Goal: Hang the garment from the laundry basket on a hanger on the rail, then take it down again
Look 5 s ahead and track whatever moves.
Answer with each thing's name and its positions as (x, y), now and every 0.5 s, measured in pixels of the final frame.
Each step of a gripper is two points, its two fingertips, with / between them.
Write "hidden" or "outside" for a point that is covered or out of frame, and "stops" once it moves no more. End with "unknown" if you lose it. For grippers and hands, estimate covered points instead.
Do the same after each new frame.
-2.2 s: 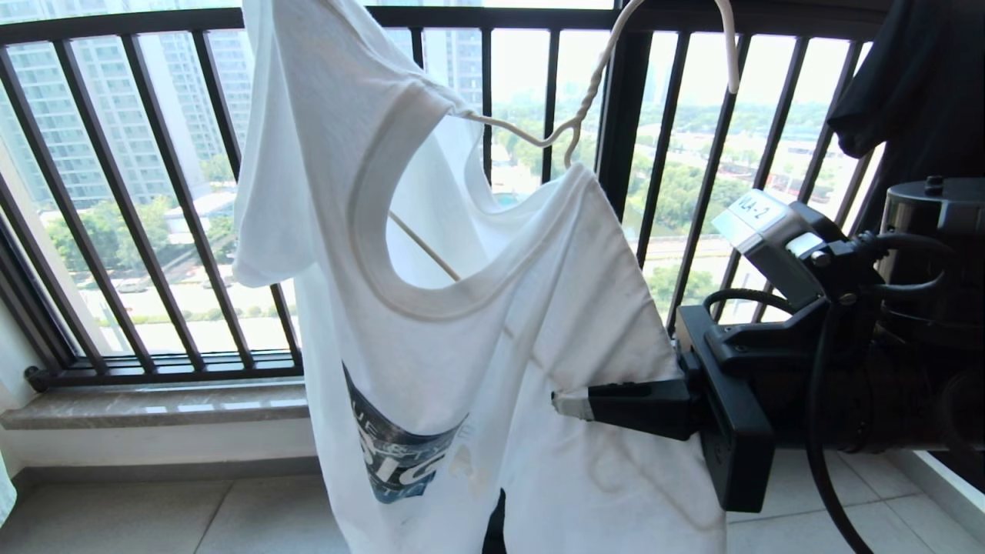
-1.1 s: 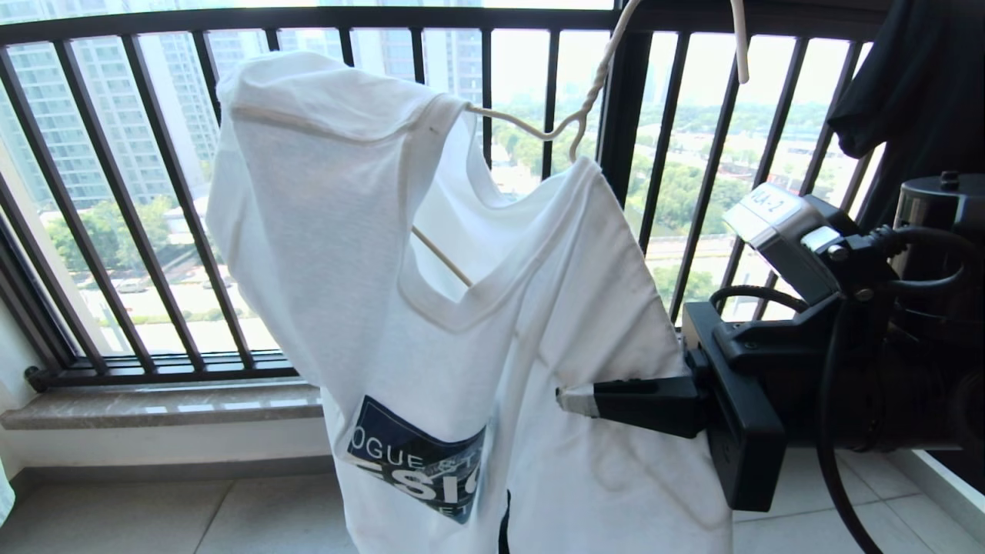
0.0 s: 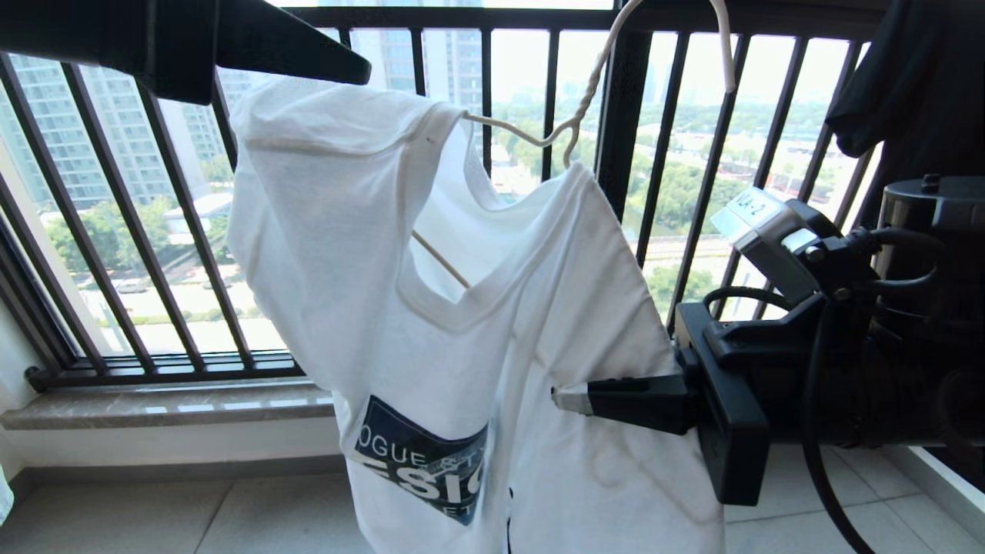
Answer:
white printed T-shirt: (466, 320) (469, 321) (473, 321) (481, 317) (485, 305) (483, 299) (483, 303) (482, 312) (476, 324) (461, 319) (437, 337)
beige wire hanger: (506, 248) (507, 247) (510, 244) (513, 239) (520, 233) (523, 242) (520, 249) (519, 254) (516, 249) (503, 242) (474, 264)
robot's left gripper: (321, 43)/(362, 60) (340, 92)/(424, 140) (353, 119)/(439, 169) (409, 128)/(413, 131) (458, 8)/(464, 9) outside (544, 12)/(551, 13) (517, 23)/(583, 36) outside outside (319, 78)/(320, 80)

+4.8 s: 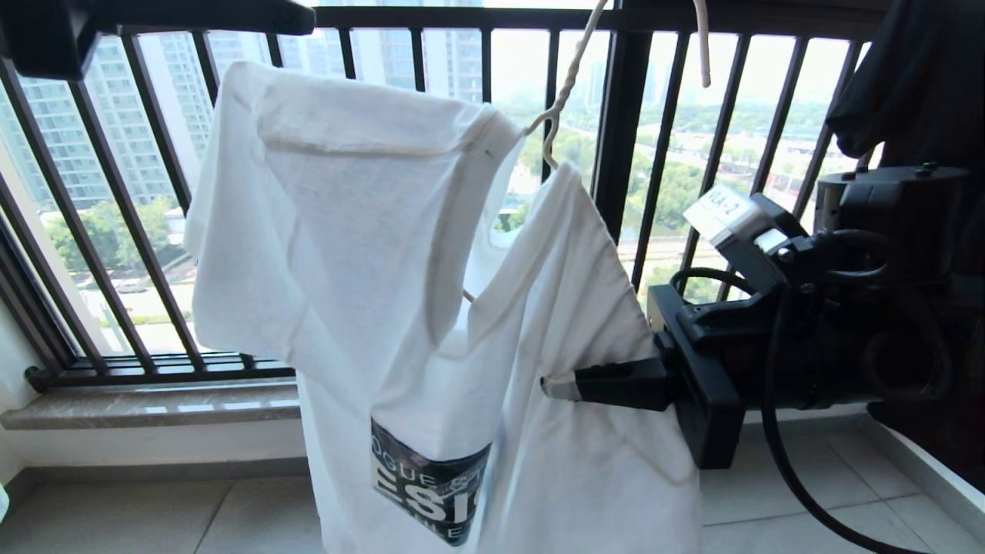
white printed T-shirt: (434, 319) (437, 365) (392, 423) (378, 452) (382, 456) (383, 452) (388, 452) (391, 452) (389, 453) (397, 455) (407, 453)
beige wire hanger: (477, 246) (467, 293) (431, 369) (414, 413) (417, 418) (420, 412) (419, 412) (419, 411) (421, 411) (422, 413) (427, 417)
robot's left gripper: (302, 11)/(303, 13) (325, 124)/(326, 126) (264, 265)/(265, 268) (247, 324)/(244, 355) (301, 288)/(291, 360) (339, 327)/(314, 416) (363, 344)/(338, 438) (356, 331)/(340, 420) (358, 325)/(344, 408) (365, 344)/(353, 406) (364, 365)/(362, 379)
robot's right gripper: (545, 383)/(544, 368) (545, 413)/(544, 398) (538, 488)/(535, 470) (535, 535)/(531, 515) (538, 537)/(534, 518) (543, 536)/(539, 516) (543, 531)/(539, 511) (545, 531)/(541, 510) (547, 533)/(542, 512) (546, 527)/(542, 506) (546, 525)/(542, 504)

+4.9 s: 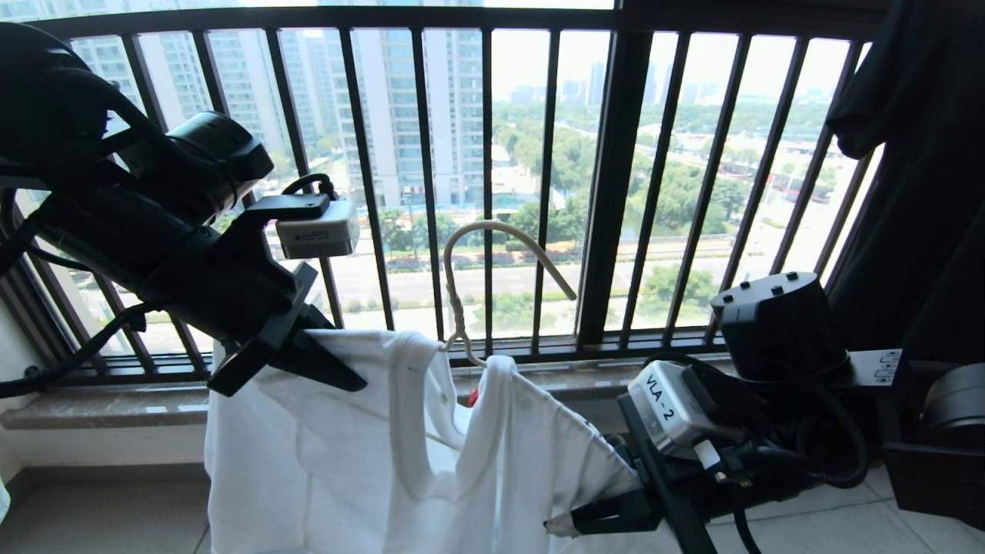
white printed T-shirt: (408, 452) (404, 455) (385, 453) (378, 447) (369, 441) (360, 434) (402, 418) (414, 418) (420, 407) stops
beige wire hanger: (425, 412) (434, 430) (416, 425) (404, 407) (398, 393) (394, 379) (430, 312) (437, 308) (439, 279) stops
robot's left gripper: (364, 366)/(361, 381) (368, 363)/(365, 377) (364, 359)/(362, 366) (357, 349)/(355, 355) (343, 336)/(342, 341) (338, 326)/(337, 332) (353, 302)/(351, 307) (357, 309)/(355, 313) (349, 300)/(346, 304) stops
robot's right gripper: (546, 526)/(542, 505) (547, 533)/(537, 482) outside/(532, 452) (562, 526)/(543, 404) (586, 391)/(588, 308) (594, 323)/(601, 285) (645, 273)/(646, 273) (664, 262)/(665, 262) (655, 273)/(656, 273) (667, 268)/(668, 268) (679, 263)/(680, 263)

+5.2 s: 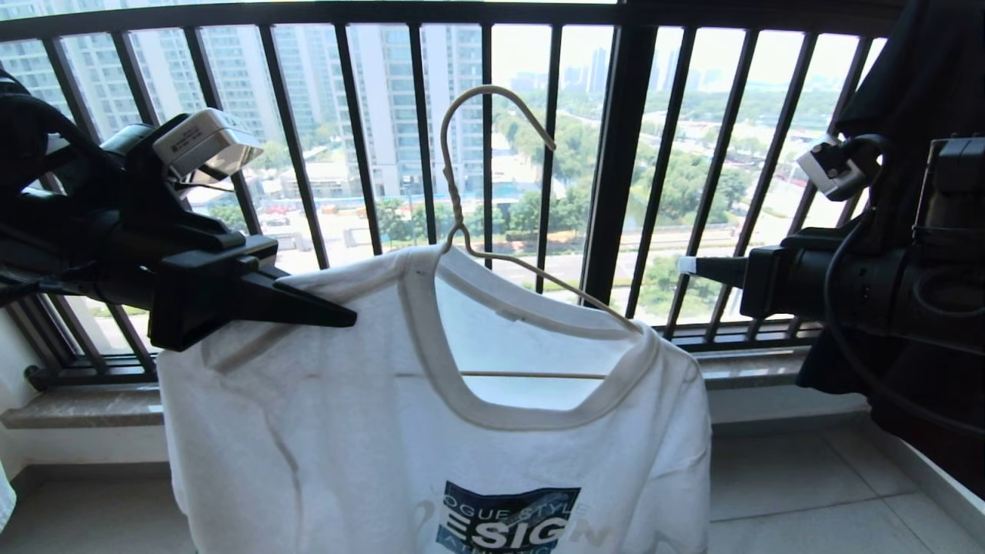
white printed T-shirt: (425, 409) (420, 410) (434, 419) (440, 420) (444, 424) (450, 443) (440, 456) (426, 457) (391, 441) (339, 431) (284, 426)
beige wire hanger: (446, 280) (444, 280) (459, 294) (465, 297) (467, 306) (475, 338) (464, 361) (450, 362) (420, 332) (358, 315) (282, 315)
robot's left gripper: (349, 308)/(346, 311) (354, 311)/(351, 314) (361, 322)/(358, 326) (364, 326)/(361, 330) (368, 330)/(365, 335) (361, 384)/(357, 390) (326, 423)/(320, 432) (327, 405)/(322, 412) (325, 387)/(321, 392) (269, 378)/(265, 382) (184, 365)/(181, 368)
robot's right gripper: (680, 263)/(681, 263) (684, 260)/(685, 260) (688, 260)/(689, 260) (729, 274)/(730, 274) (778, 252)/(779, 252) (786, 253)/(787, 253) (794, 250)/(795, 250) (797, 253)/(798, 253) (807, 247)/(807, 247) (814, 243)/(815, 243) (818, 240)/(819, 239)

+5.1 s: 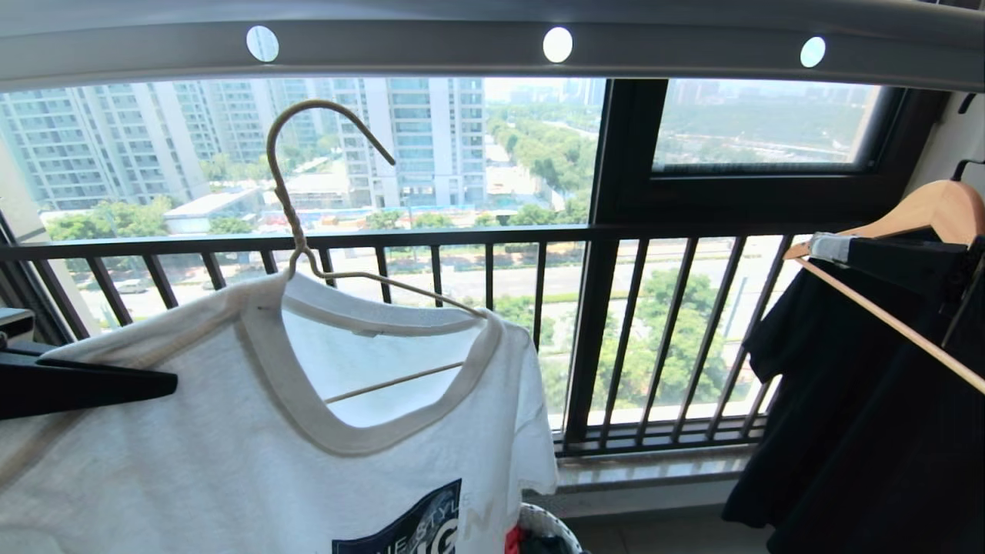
white printed T-shirt: (269, 425) (256, 410) (242, 386) (229, 366) (227, 372) (233, 380) (240, 384) (256, 386) stops
beige wire hanger: (262, 315) (225, 285) (200, 241) (181, 206) (191, 219) (206, 239) (222, 251) (245, 254) (266, 259) stops
robot's left gripper: (164, 369)/(161, 373) (105, 356)/(103, 360) (54, 310)/(54, 312) (38, 259)/(38, 260) (72, 259)/(72, 261) (118, 273)/(120, 274) (145, 280)/(147, 281) (132, 270)/(146, 278) (69, 260)/(83, 260) (26, 368)/(28, 368) outside
robot's right gripper: (814, 244)/(815, 244) (798, 252)/(799, 251) (798, 251)/(799, 250) (800, 249)/(801, 249) (803, 250)/(803, 249) (803, 250)/(804, 250) (803, 251)/(804, 250) (809, 248)/(810, 247) (809, 252)/(810, 252) (789, 263)/(789, 262) (730, 293)/(731, 293)

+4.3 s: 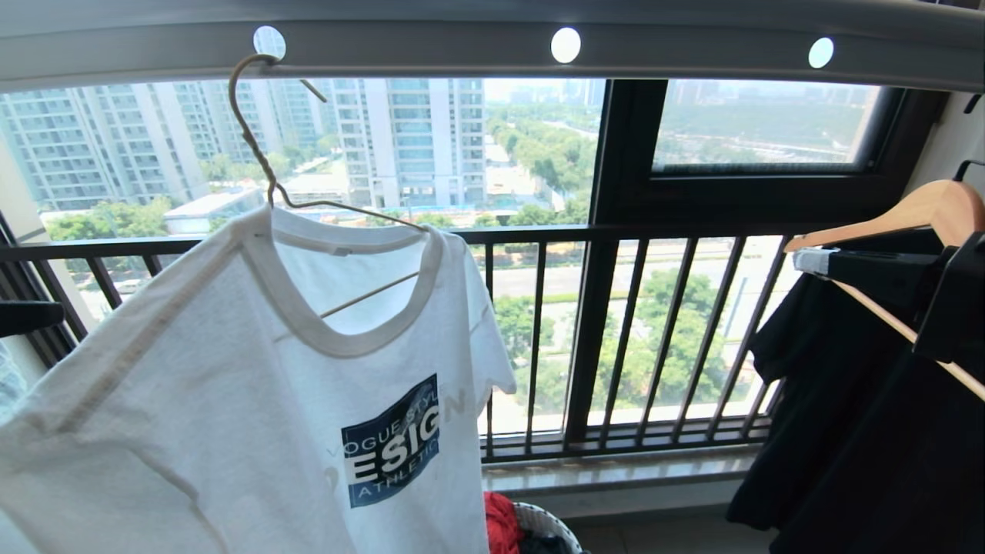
beige wire hanger: (263, 260) (260, 259) (257, 258) (254, 257) (257, 259) (261, 261) (255, 263) (249, 274) (248, 278) (236, 275) (249, 273)
robot's left gripper: (42, 304)/(43, 304) (2, 482)/(3, 484) outside outside outside outside outside outside outside outside outside
robot's right gripper: (798, 258)/(799, 258) (748, 284)/(749, 283) (713, 305)/(714, 304) (708, 311)/(708, 311) (707, 313)/(708, 312) (709, 312)/(710, 311) (710, 313)/(711, 313) (712, 312)/(713, 312) (712, 316)/(713, 315) (709, 316)/(710, 316) (676, 289)/(677, 289)

